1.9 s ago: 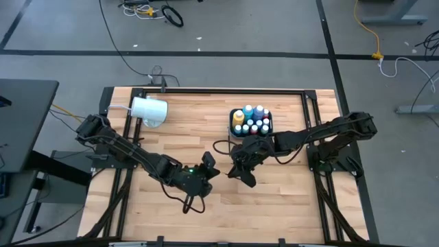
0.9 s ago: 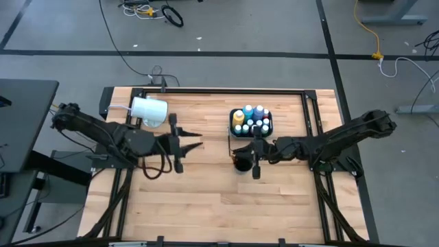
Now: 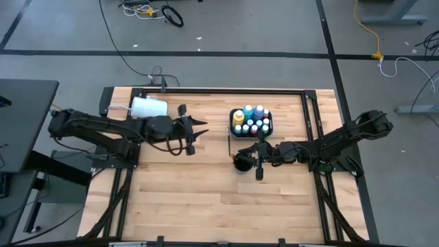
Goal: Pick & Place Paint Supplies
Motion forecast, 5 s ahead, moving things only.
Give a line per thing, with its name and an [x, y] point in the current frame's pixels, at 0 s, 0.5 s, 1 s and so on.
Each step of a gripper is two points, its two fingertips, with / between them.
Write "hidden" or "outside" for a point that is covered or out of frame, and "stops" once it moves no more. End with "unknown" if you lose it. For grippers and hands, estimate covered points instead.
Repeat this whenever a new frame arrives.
robot's left gripper: [207, 123]/[209, 130] [211, 135]/[211, 141] [224, 142]/[223, 151] [231, 147]/[228, 156] [232, 150]/[229, 158] [228, 152]/[226, 160] [228, 148]/[225, 156] [220, 136]/[223, 144] [219, 137]/[225, 143] [219, 142]/[225, 148] [221, 142]/[227, 149]

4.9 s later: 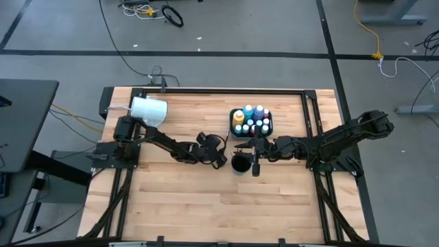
thin black paintbrush: [226, 144] [226, 145] [223, 145] [219, 148] [212, 158] [208, 177] [208, 204] [210, 209] stops
robot's left gripper: [220, 141]/[226, 148] [221, 145]/[225, 150] [216, 149]/[217, 150] [209, 154]/[210, 155] [202, 165]/[202, 165] [199, 180]/[199, 180] [199, 210]/[199, 210] [204, 208]/[204, 208] [207, 204]/[207, 205] stops
robot's right gripper: [234, 152]/[234, 147] [234, 152]/[234, 147] [234, 152]/[234, 147] [234, 152]/[234, 147] [235, 163]/[234, 157] [234, 187]/[232, 181] [228, 213]/[225, 204] [231, 212]/[230, 205] [229, 213]/[228, 205] [226, 215]/[225, 208] [226, 213]/[226, 209]

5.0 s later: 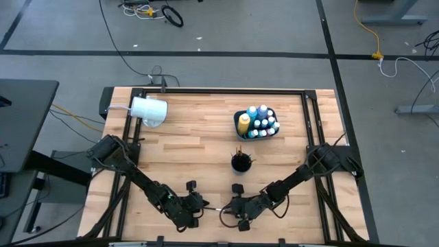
thin black paintbrush: [212, 209] [222, 195] [231, 181] [243, 163] [250, 159] [247, 159] stops
robot's left gripper: [209, 203]/[209, 204] [210, 203]/[210, 203] [209, 175]/[209, 176] [207, 166]/[208, 167] [205, 154]/[205, 154] [205, 151]/[206, 152] [208, 155]/[209, 156] [212, 162]/[212, 163] [184, 166]/[184, 168] [161, 154]/[160, 155] [162, 148]/[162, 149]
robot's right gripper: [226, 213]/[226, 209] [232, 207]/[232, 207] [245, 190]/[245, 190] [259, 152]/[259, 152] [262, 150]/[262, 150] [257, 154]/[257, 154] [254, 165]/[252, 164] [244, 163]/[241, 159] [265, 149]/[265, 144] [288, 156]/[286, 152] [286, 151]/[285, 147]

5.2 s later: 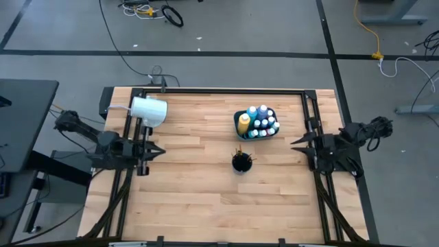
robot's left gripper: [165, 152]/[165, 153] [168, 143]/[168, 144] [173, 140]/[173, 141] stops
robot's right gripper: [290, 148]/[290, 144] [289, 147]/[288, 143] [280, 157]/[280, 153] [281, 158]/[280, 154] [276, 151]/[276, 147] stops

